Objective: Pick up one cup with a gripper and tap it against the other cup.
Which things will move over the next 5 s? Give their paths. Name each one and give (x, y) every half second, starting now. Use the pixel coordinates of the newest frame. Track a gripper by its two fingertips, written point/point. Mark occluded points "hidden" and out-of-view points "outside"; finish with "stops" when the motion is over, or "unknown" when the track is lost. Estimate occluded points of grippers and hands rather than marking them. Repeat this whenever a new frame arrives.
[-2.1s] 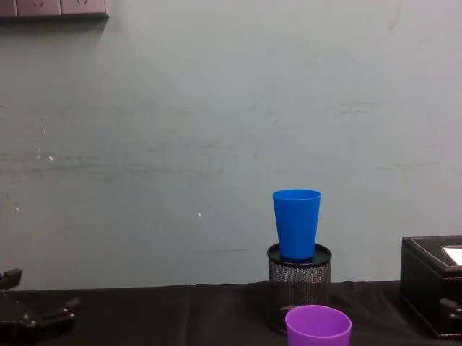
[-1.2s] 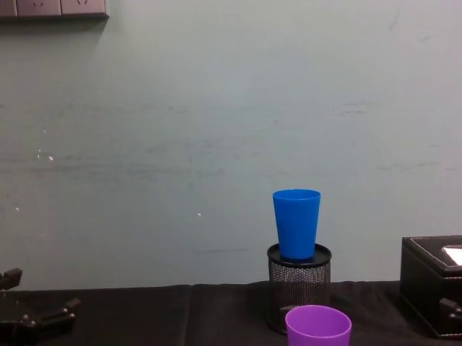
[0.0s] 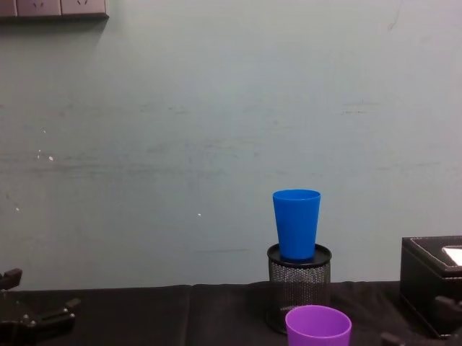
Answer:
purple plastic cup: (318, 342) (318, 342) (310, 341) (303, 341) (300, 341) (306, 327) (315, 305) (328, 284) (344, 274) stops
right gripper: (384, 339)/(437, 303) (336, 345)/(388, 321) (307, 344)/(359, 317) (277, 342)/(331, 314) (262, 340)/(315, 313) (266, 321)/(318, 298) (276, 291)/(327, 272) (290, 263)/(340, 249) (306, 252)/(357, 239) stops

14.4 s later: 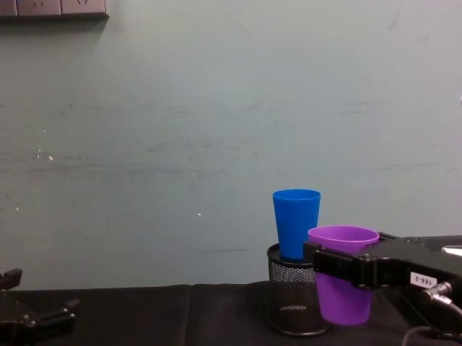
purple plastic cup: (344, 274) (344, 274) (344, 274) (344, 274) (344, 273) (332, 263) (313, 247) (310, 242) (313, 240) stops
right gripper: (306, 252)/(357, 239) (306, 252)/(357, 239) (306, 252)/(357, 239) (306, 251)/(357, 239) (305, 250)/(356, 238) (297, 241)/(343, 232) (280, 226)/(323, 219) (277, 222)/(319, 216) (282, 221)/(321, 215) stops

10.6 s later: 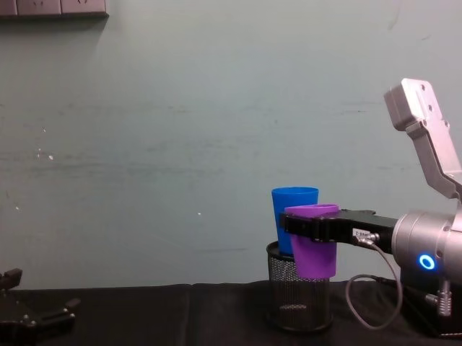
purple plastic cup: (313, 240) (313, 240) (313, 240) (313, 240) (313, 240) (314, 242) (316, 244) (317, 247) (330, 283) (328, 312) (323, 337)
right gripper: (282, 221)/(321, 215) (282, 221)/(321, 215) (282, 221)/(321, 215) (282, 221)/(321, 215) (282, 221)/(321, 215) (282, 222)/(322, 216) (283, 224)/(324, 217) (283, 226)/(326, 219) (291, 261)/(341, 248) (289, 296)/(341, 279) (284, 328)/(338, 306)

